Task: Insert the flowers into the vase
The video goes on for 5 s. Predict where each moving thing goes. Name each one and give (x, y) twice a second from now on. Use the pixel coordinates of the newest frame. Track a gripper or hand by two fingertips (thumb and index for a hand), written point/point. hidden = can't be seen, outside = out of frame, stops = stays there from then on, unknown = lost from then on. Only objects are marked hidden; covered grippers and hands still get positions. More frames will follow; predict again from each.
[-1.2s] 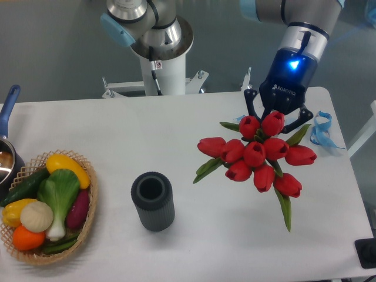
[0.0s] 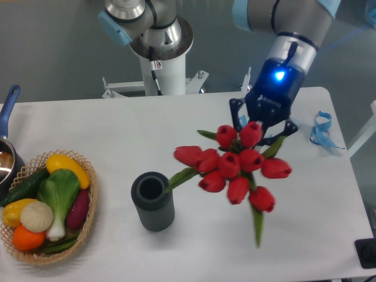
red tulip bouquet: (234, 166) (150, 164) (108, 145) (118, 157) (128, 169) (134, 179) (134, 189) (139, 194) (144, 192) (142, 193) (140, 182)
dark gray ribbed vase: (153, 202) (153, 202) (153, 202) (153, 202) (153, 202) (153, 202) (153, 202) (153, 202) (153, 202) (153, 202) (152, 192)
human hand: outside outside outside outside outside outside outside outside outside (123, 279)/(137, 274) (137, 210)/(173, 196)
gripper: (245, 155)/(240, 153) (176, 169)/(172, 166) (135, 160)/(133, 156) (134, 160)/(131, 157) (146, 173)/(143, 169) (150, 181)/(147, 177) (150, 185)/(147, 180) (164, 194)/(143, 166) (181, 188)/(156, 160) (238, 162)/(207, 143) (314, 120)/(275, 114)

